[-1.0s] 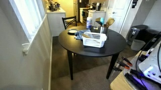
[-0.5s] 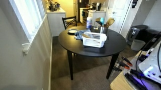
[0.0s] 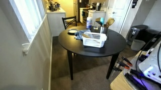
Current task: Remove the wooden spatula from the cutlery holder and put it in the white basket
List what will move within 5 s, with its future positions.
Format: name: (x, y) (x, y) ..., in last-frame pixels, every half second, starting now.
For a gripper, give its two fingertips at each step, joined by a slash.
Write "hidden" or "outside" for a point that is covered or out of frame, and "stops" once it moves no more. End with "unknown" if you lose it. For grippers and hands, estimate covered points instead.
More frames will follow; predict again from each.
gripper: (135, 6)/(133, 8) (134, 6)/(132, 8) (119, 10)/(116, 12) (114, 10)/(111, 12) (116, 14)/(113, 15) (116, 15)/(113, 16) (116, 16)/(113, 17) (114, 19)/(112, 20) (112, 19)/(110, 21) (111, 21)/(111, 22) (112, 20)/(112, 20)

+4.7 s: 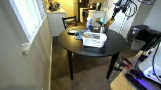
light wooden spatula: (108, 25) (108, 24) (108, 20) (105, 15) (103, 12) (101, 12) (101, 21) (101, 28) (102, 31) (99, 35) (94, 38)
white plastic basket: (94, 40) (94, 40) (94, 40) (94, 40) (94, 40) (94, 40) (94, 40) (95, 40) (97, 39) stops
metal cutlery holder with utensils: (104, 30) (104, 30) (104, 30) (102, 30) (101, 29) stops
brown wooden spoon: (90, 38) (90, 38) (90, 38) (90, 38) (90, 38) (90, 38) (90, 38) (91, 38) (93, 38) stops
gripper: (112, 20)/(111, 20) (112, 20)/(112, 20) (111, 14)/(111, 14) (109, 9)/(109, 10) (106, 2)/(106, 2) (105, 4)/(104, 4) (103, 13)/(102, 13) (102, 22)/(102, 22) (102, 23)/(101, 23) (102, 26)/(100, 27) (102, 22)/(99, 24)

